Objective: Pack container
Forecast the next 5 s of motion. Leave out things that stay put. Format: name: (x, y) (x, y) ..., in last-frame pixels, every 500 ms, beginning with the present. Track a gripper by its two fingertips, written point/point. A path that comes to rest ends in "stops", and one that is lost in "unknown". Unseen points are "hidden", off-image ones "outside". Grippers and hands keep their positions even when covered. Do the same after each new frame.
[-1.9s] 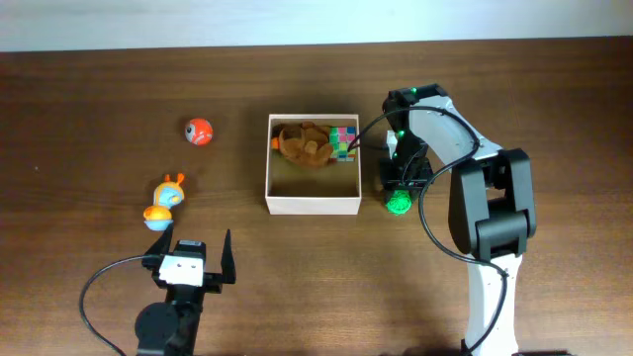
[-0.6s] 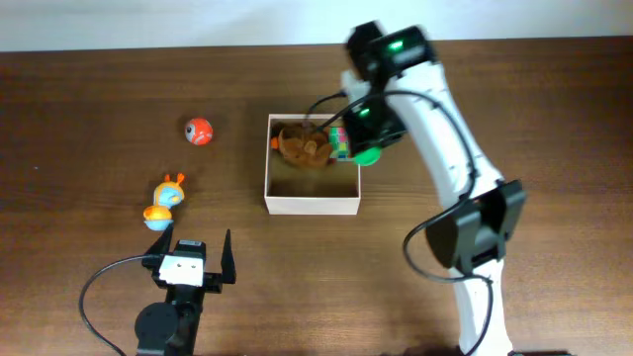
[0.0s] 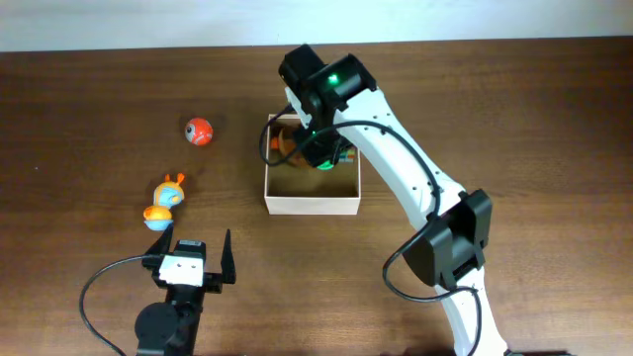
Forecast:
green round toy: (325, 158) (336, 176) (352, 171) stops
white cardboard box: (314, 164) (315, 165) (322, 167) stops
robot's right gripper: (313, 161)/(330, 152) (327, 181)/(342, 173) (341, 174)/(357, 166) (337, 176)/(361, 163) (335, 185)/(359, 172) (299, 211)/(321, 193) (290, 190)/(313, 171) (283, 210)/(304, 190) (310, 240)/(332, 220) (309, 235)/(334, 222) (299, 219)/(325, 211)

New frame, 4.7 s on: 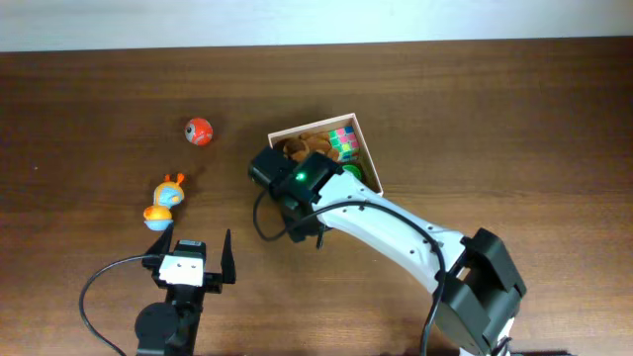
white cardboard box: (325, 172) (324, 170) (321, 167) (318, 163) stops
robot's left gripper: (171, 227)/(225, 231) (171, 227)/(225, 231) (171, 227)/(225, 231) (171, 227)/(225, 231) (171, 227)/(225, 231) (171, 227)/(225, 231) (171, 227)/(225, 231) (176, 217)/(231, 226) (164, 179)/(226, 197) (216, 184)/(262, 200) (202, 184)/(251, 191)
robot's right gripper: (305, 228)/(331, 218) (300, 220)/(326, 212) (293, 215)/(320, 209) (284, 207)/(311, 201) (282, 203)/(308, 198) (353, 142)/(395, 146) (477, 118)/(530, 141) (501, 121)/(551, 148) stops

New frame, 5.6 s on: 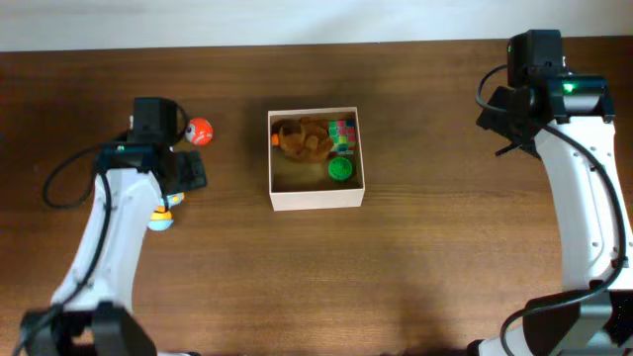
blue and orange duck toy: (164, 203) (164, 203) (172, 199) (185, 194) (205, 179) (253, 150) (292, 161) (302, 169) (305, 173) stops
robot's left gripper: (137, 190)/(188, 178) (139, 212)/(184, 196) (155, 208)/(181, 199) (170, 202)/(176, 200) (201, 164)/(207, 162) (254, 132)/(260, 132) (305, 153)/(310, 157) (290, 146)/(296, 151) (297, 149)/(304, 156) (293, 141)/(312, 162) (281, 110)/(308, 127)

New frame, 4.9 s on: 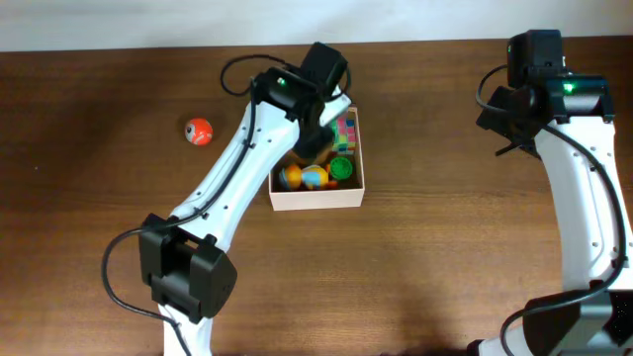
red ball: (199, 132) (199, 132) (199, 132) (200, 131) (201, 131) (199, 133) (196, 136) (193, 139) (200, 127) (216, 114) (284, 123)
robot's left gripper: (288, 122)/(311, 142) (201, 64)/(245, 64) (165, 97)/(204, 88) (182, 125)/(218, 117) (185, 129)/(220, 123) (176, 127)/(209, 120) (178, 143)/(210, 136) (187, 141)/(201, 138) (189, 133)/(203, 130) (214, 114)/(228, 111) (283, 122)/(297, 123)

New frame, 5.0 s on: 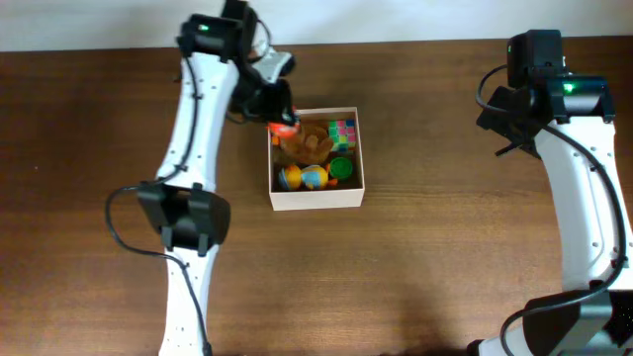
red ball: (284, 123) (302, 132) (302, 180) (306, 171) (318, 170) (336, 178) (339, 181) stops
robot's left gripper: (283, 122)/(297, 123) (301, 128)/(315, 132) (299, 177)/(313, 184) (304, 164)/(317, 171) (319, 162)/(332, 169) (327, 161)/(354, 179) (328, 161)/(355, 178) (276, 107)/(323, 124) (159, 96)/(214, 91) (156, 100)/(210, 94) (157, 78)/(211, 71)

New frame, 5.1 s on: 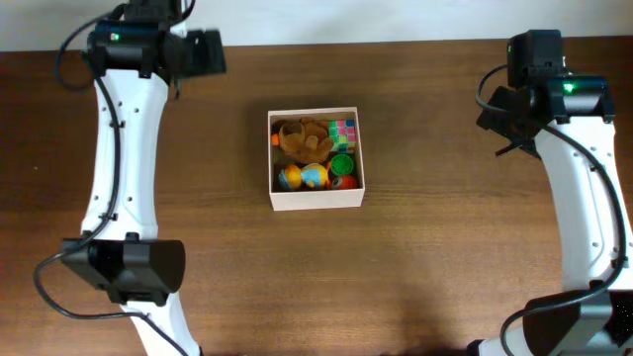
robot's left gripper: (161, 59)/(215, 51) (211, 15)/(266, 12) (185, 10)/(248, 7) outside (168, 61)/(233, 57) (185, 23)/(252, 23) outside (213, 26)/(276, 28) (199, 8)/(264, 8) (166, 44)/(233, 42) (148, 120)/(210, 117)

